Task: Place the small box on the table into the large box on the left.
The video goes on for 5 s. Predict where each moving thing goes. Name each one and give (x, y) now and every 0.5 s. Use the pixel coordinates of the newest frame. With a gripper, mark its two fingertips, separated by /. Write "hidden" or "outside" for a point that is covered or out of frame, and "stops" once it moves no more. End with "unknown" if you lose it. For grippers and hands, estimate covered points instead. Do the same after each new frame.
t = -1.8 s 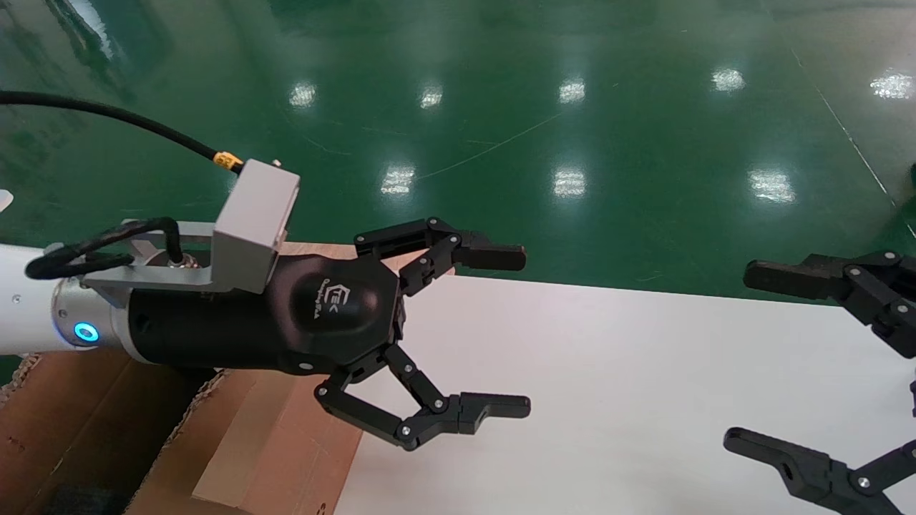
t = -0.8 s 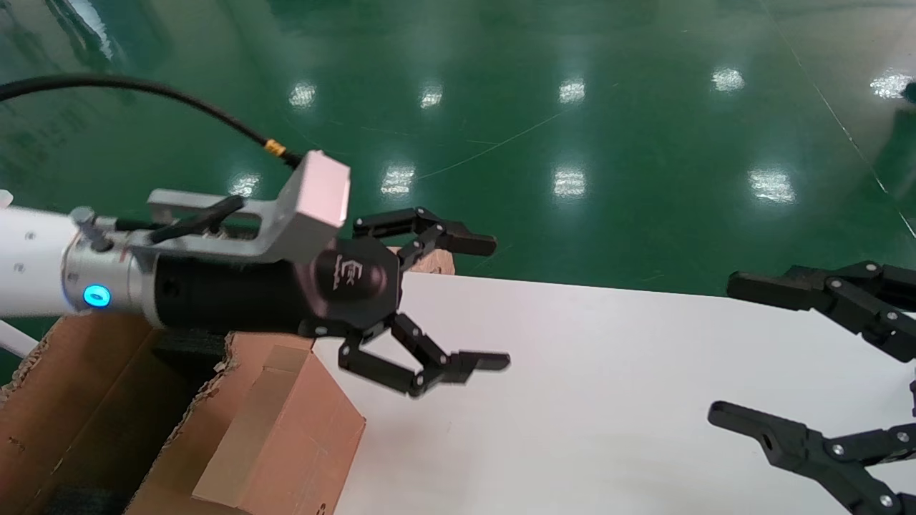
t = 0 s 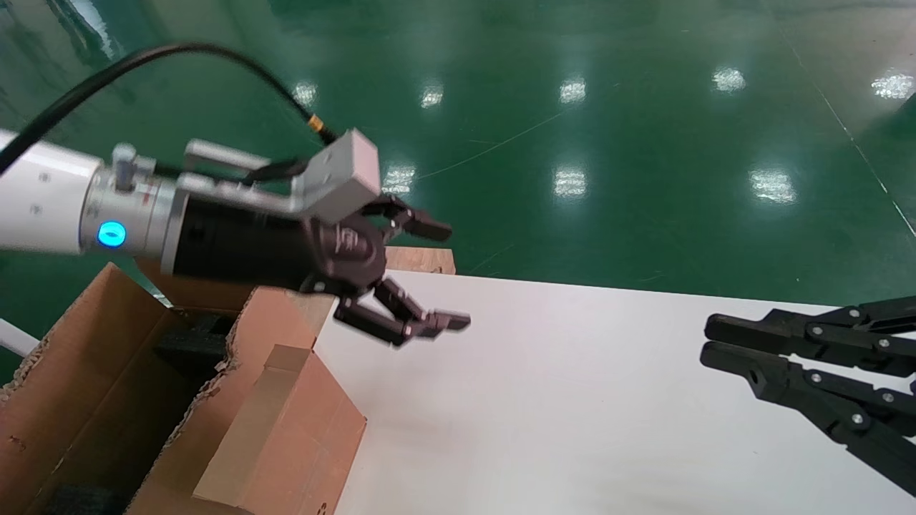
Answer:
left gripper: (451, 233)/(469, 322) (431, 253)/(454, 330) (434, 257)/(468, 279) (367, 299)/(404, 326) (301, 341)/(339, 373) (264, 387)/(311, 415) (256, 402)/(307, 429) (255, 405)/(307, 432) (256, 406)/(307, 432) (261, 408)/(303, 429) (262, 407)/(296, 420)
right gripper: (706, 326)/(701, 353) (707, 333)/(704, 345) (707, 333)/(704, 345) (707, 333)/(704, 345) (707, 333)/(704, 345) (707, 333)/(704, 345) (707, 333)/(704, 345) (706, 331)/(704, 347) (706, 326)/(703, 353) (714, 300)/(701, 383) (734, 280)/(715, 419)

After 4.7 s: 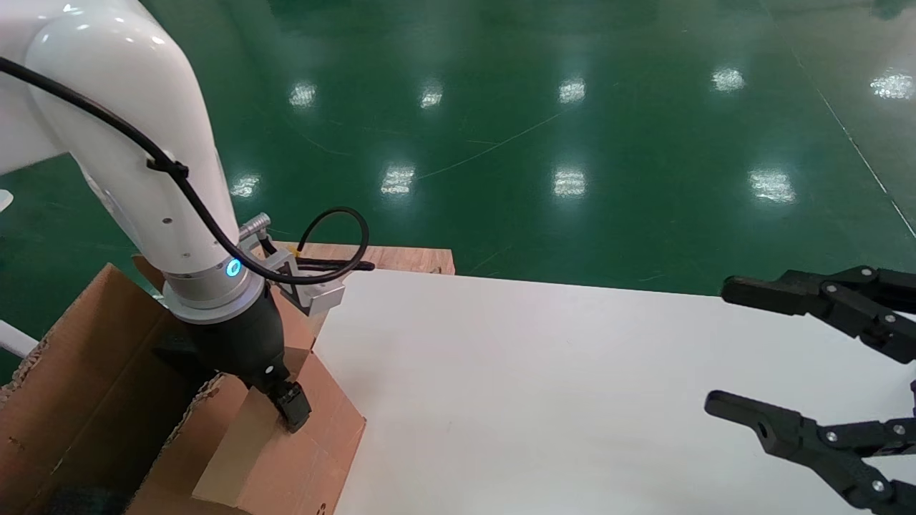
small brown cardboard box: (282, 446) (272, 441) (422, 126) (222, 0) (89, 177) (94, 335) (90, 344) (85, 354) (80, 363) (96, 373) (99, 389)
left gripper: (263, 409)/(299, 425) (261, 406)/(293, 416) (394, 109)/(428, 116) (183, 0)/(219, 0) (43, 162)/(80, 172) (82, 310)/(120, 320) (81, 319)/(119, 329) (80, 328)/(117, 337) (79, 336)/(116, 345) (94, 349)/(132, 356) (97, 365)/(135, 372)
right gripper: (723, 289)/(706, 402) (741, 275)/(721, 431) stops

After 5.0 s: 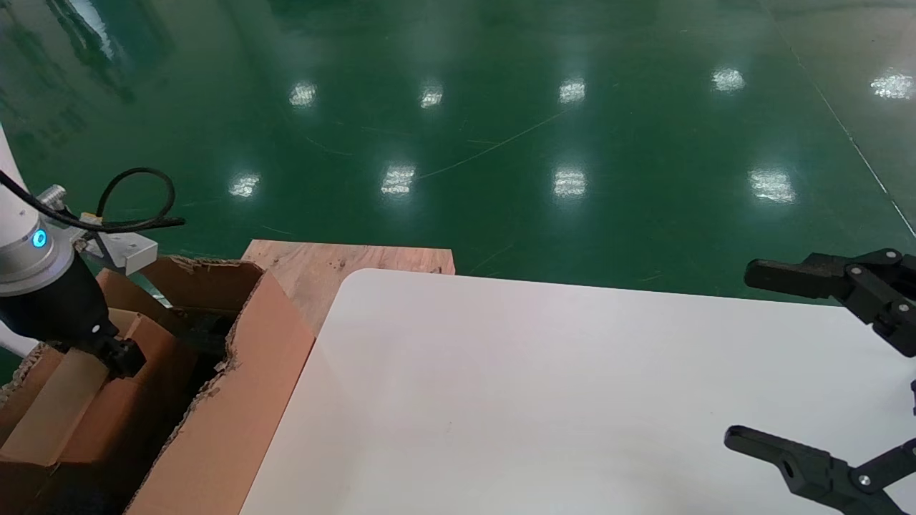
small brown cardboard box: (99, 389) (90, 408) (70, 416) (61, 399) (90, 363) (88, 351) (92, 341) (147, 293) (133, 305) (96, 334) (65, 360)
left gripper: (97, 365)/(135, 372) (86, 378)/(123, 386) (67, 387)/(104, 396) (57, 372)/(96, 378) (99, 332)/(135, 341) (98, 312)/(130, 325) (106, 296)/(137, 313) (145, 253)/(177, 269) (118, 275)/(151, 286) (77, 308)/(110, 318) (43, 334)/(76, 346)

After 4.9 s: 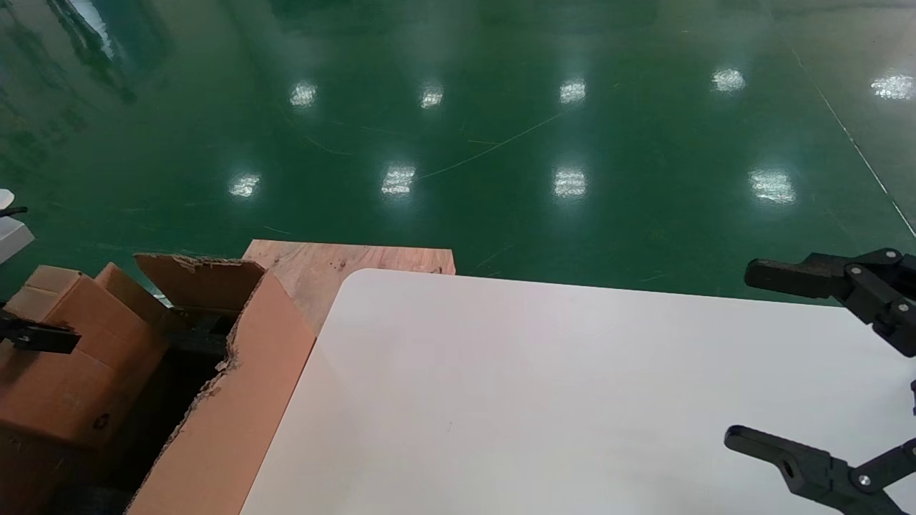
small brown cardboard box: (66, 358) (63, 369) (57, 383) (44, 401) (40, 403) (43, 400) (102, 425) (161, 448) stops
left gripper: (44, 332)/(77, 343) (38, 345)/(72, 355) (29, 360)/(64, 369) (11, 380)/(46, 389) (3, 382)/(37, 392) (1, 378)/(36, 389) (0, 368)/(40, 385) (57, 316)/(108, 336) (205, 202)/(263, 219) (318, 123)/(369, 149) (408, 182)/(451, 236)

